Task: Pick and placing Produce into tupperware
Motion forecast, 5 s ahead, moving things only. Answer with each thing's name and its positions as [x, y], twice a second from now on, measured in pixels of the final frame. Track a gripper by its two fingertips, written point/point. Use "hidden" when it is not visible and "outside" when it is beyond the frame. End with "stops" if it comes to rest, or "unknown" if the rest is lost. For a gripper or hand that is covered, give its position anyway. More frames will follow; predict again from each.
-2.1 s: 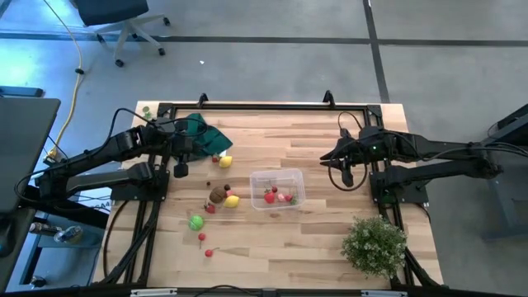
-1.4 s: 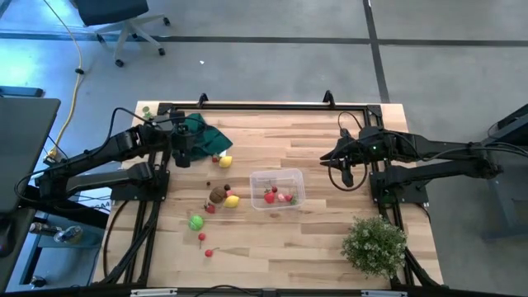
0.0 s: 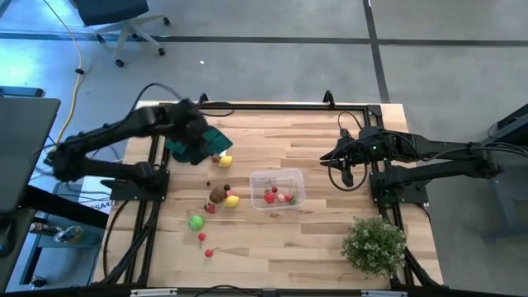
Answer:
robot's left gripper: [207, 142]/[209, 147] [217, 148]/[218, 153] [225, 151]/[226, 160] [225, 153]/[228, 165] [225, 153]/[230, 165] [225, 156]/[230, 169] [221, 158]/[225, 170] [222, 157]/[226, 170] [224, 159]/[227, 167] [232, 155]/[234, 163] [248, 149]/[250, 159]

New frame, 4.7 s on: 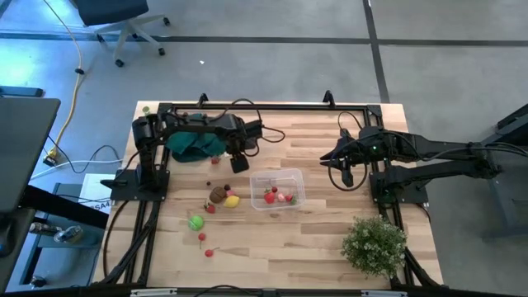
yellow lemon: hidden hidden [276, 164] [311, 153] hidden [361, 124] stops
robot's left gripper: [237, 153]/[239, 162] [256, 146]/[257, 155] [270, 161]/[267, 169] [268, 157]/[267, 161] [271, 149]/[270, 154] [270, 148]/[269, 153] [263, 143]/[262, 149] [244, 135]/[244, 141] [221, 141]/[221, 146] [210, 153]/[211, 157] [215, 151]/[218, 155]

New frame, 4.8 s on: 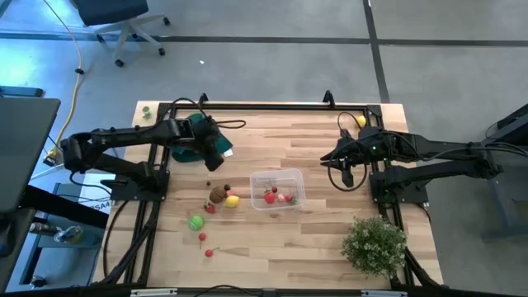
robot's left gripper: [215, 151]/[218, 154] [214, 152]/[217, 155] [209, 151]/[212, 154] [208, 152]/[214, 157] [211, 158]/[218, 164] [216, 158]/[222, 164] [216, 158]/[221, 162] [216, 158]/[221, 162] [227, 147]/[230, 152] [250, 148]/[252, 155] [268, 179]/[268, 186]

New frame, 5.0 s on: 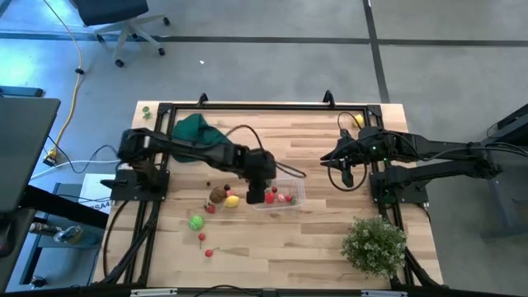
robot's left gripper: [268, 179]/[268, 186] [272, 189]/[272, 195] [273, 183]/[272, 190] [273, 181]/[272, 190] [272, 181]/[272, 190] [259, 166]/[260, 175] [232, 167]/[235, 175] [233, 193]/[235, 200] [228, 194]/[230, 201] [231, 190]/[232, 202] [228, 187]/[232, 200]

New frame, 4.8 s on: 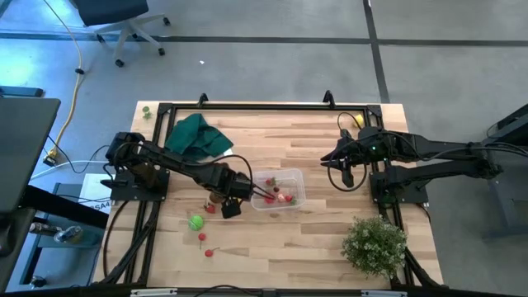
robot's left gripper: [229, 186]/[233, 200] [229, 193]/[233, 205] [232, 195]/[235, 207] [234, 197]/[236, 210] [234, 197]/[235, 208] [234, 197]/[235, 208] [234, 196]/[234, 206] [234, 195]/[235, 205] [237, 183]/[239, 193] [252, 166]/[253, 177] [267, 176]/[267, 186]

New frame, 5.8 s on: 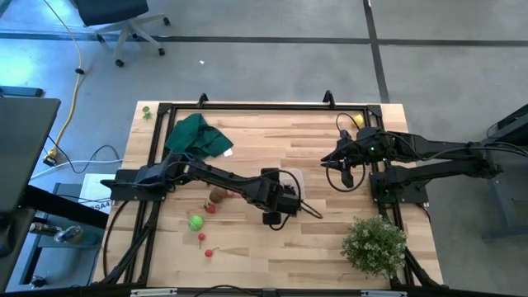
robot's left gripper: [275, 189]/[275, 199] [273, 188]/[273, 198] [273, 188]/[274, 199] [273, 189]/[274, 200] [272, 188]/[273, 201] [265, 180]/[267, 194] [260, 157]/[265, 171] [216, 164]/[224, 176] [205, 184]/[215, 193] [211, 190]/[219, 199] [213, 191]/[221, 200]

